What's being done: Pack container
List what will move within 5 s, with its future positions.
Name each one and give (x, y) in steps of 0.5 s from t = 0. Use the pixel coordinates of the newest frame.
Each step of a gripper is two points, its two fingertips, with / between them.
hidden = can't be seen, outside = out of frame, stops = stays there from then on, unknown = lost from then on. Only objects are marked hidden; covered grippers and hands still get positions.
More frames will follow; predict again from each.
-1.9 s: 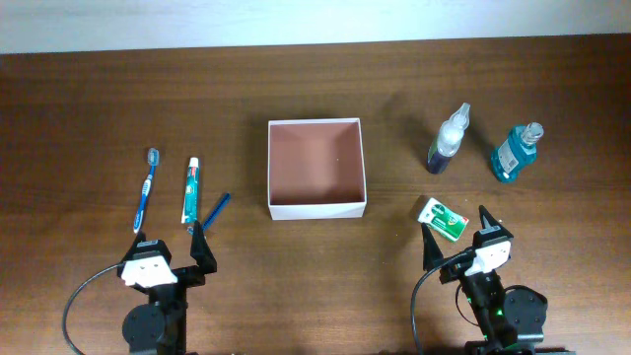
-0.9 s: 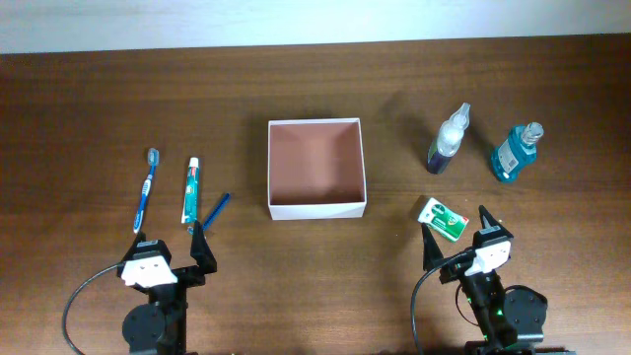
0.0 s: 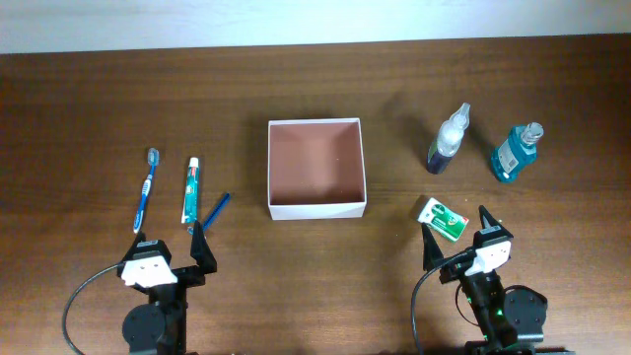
clear pump bottle with purple liquid: (448, 140) (448, 140) (448, 140) (448, 140) (448, 140) (449, 140) (452, 149) (418, 122) (380, 120) (343, 128) (306, 136)
robot's right gripper: (425, 224)/(474, 210) (434, 213)/(485, 199) (424, 149)/(471, 141) (438, 125)/(486, 130) (439, 123)/(476, 128) (451, 118)/(469, 120) (454, 120)/(461, 120) (409, 79)/(415, 78) (360, 82)/(366, 82) (318, 96)/(324, 97) (301, 100)/(307, 100)

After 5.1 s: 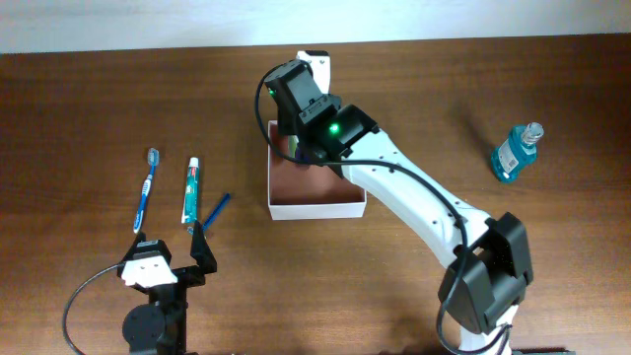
clear pump bottle with purple liquid: (299, 137) (291, 143) stops
robot's right gripper: (299, 102)/(305, 102) (290, 110)/(295, 110) (282, 111)/(295, 111) (262, 108)/(295, 107) (265, 82)/(307, 74) (429, 57)/(477, 62) (515, 83)/(563, 94) (491, 129)/(532, 136) (500, 138)/(539, 146) (497, 147)/(529, 149) (508, 141)/(520, 142)

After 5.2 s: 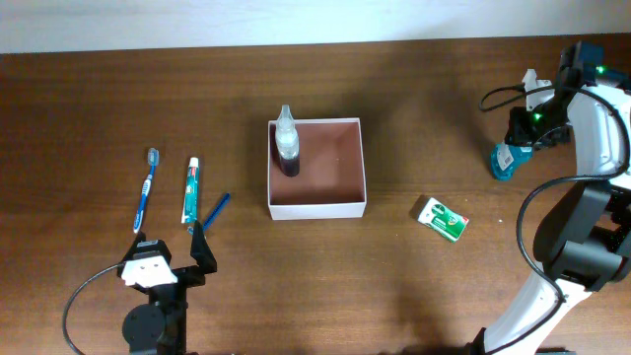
teal mouthwash bottle: (513, 153) (478, 107) (408, 107) (342, 118) (329, 128) (318, 136) (311, 141) (309, 143) (309, 143) hidden hidden
robot's right gripper: (507, 141)/(519, 142) (481, 91)/(494, 91) (384, 90)/(396, 89) (329, 111)/(342, 108) (317, 125)/(330, 124) (307, 127)/(319, 126) (301, 129)/(321, 129) (298, 128)/(322, 127) (323, 133)/(353, 129) (332, 177)/(358, 168) (329, 192)/(354, 181)

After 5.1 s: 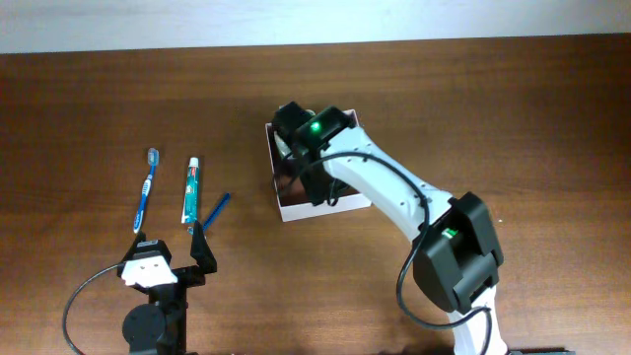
green and white soap box: (443, 219) hidden hidden (443, 219) (443, 219) (443, 219) (443, 219) (432, 213) (432, 209) (433, 204) (440, 205)
robot's right gripper: (324, 196)/(349, 184) (311, 207)/(336, 195) (315, 180)/(343, 168) (439, 147)/(479, 146) (425, 207)/(469, 208) (433, 220)/(478, 220) (421, 229)/(463, 222) (424, 223)/(450, 221) (424, 214)/(448, 217) (421, 205)/(455, 202) (431, 207)/(446, 205)

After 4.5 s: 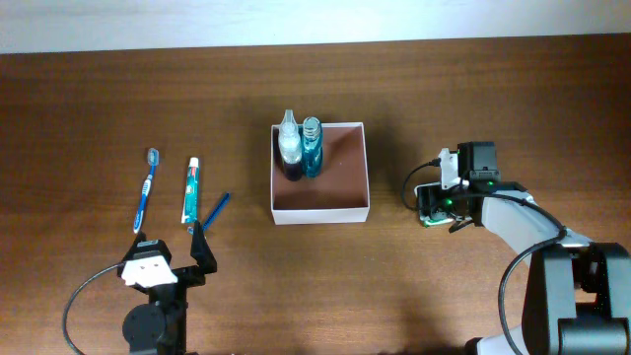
green and white soap box: (433, 204) (440, 205) (429, 170) (376, 150) (353, 148) (347, 157) (343, 169) stops
robot's left gripper: (145, 233)/(196, 223) (145, 233)/(196, 223) (145, 233)/(196, 223) (145, 233)/(196, 223) (145, 233)/(196, 223) (145, 233)/(196, 223) (145, 233)/(196, 223) (145, 233)/(196, 223) (143, 233)/(194, 223) (142, 231)/(195, 222) (142, 180)/(193, 169)
robot's right gripper: (421, 205)/(455, 202) (431, 207)/(446, 205) (424, 175)/(439, 176) (363, 145)/(375, 146) (340, 147)/(356, 147) (338, 153)/(354, 153) (329, 148)/(357, 149) (361, 135)/(396, 137) (490, 149)/(539, 174) (518, 153)/(566, 183) (518, 153)/(566, 184)

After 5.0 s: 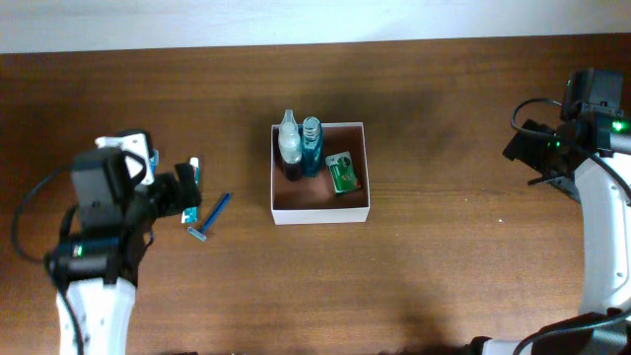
teal toothpaste tube: (190, 190) (190, 190) (190, 190) (189, 189) (187, 185) (240, 153) (290, 176) (319, 199) (326, 205) stops
robot's left gripper: (142, 180)/(193, 169) (175, 175)/(215, 171) (179, 182)/(209, 180) (186, 185)/(198, 184) (191, 178)/(192, 178) (259, 135)/(261, 137) (289, 153)/(290, 156) (326, 160)/(330, 187) (293, 147)/(310, 176) (202, 178)/(234, 192) (211, 195)/(240, 208)

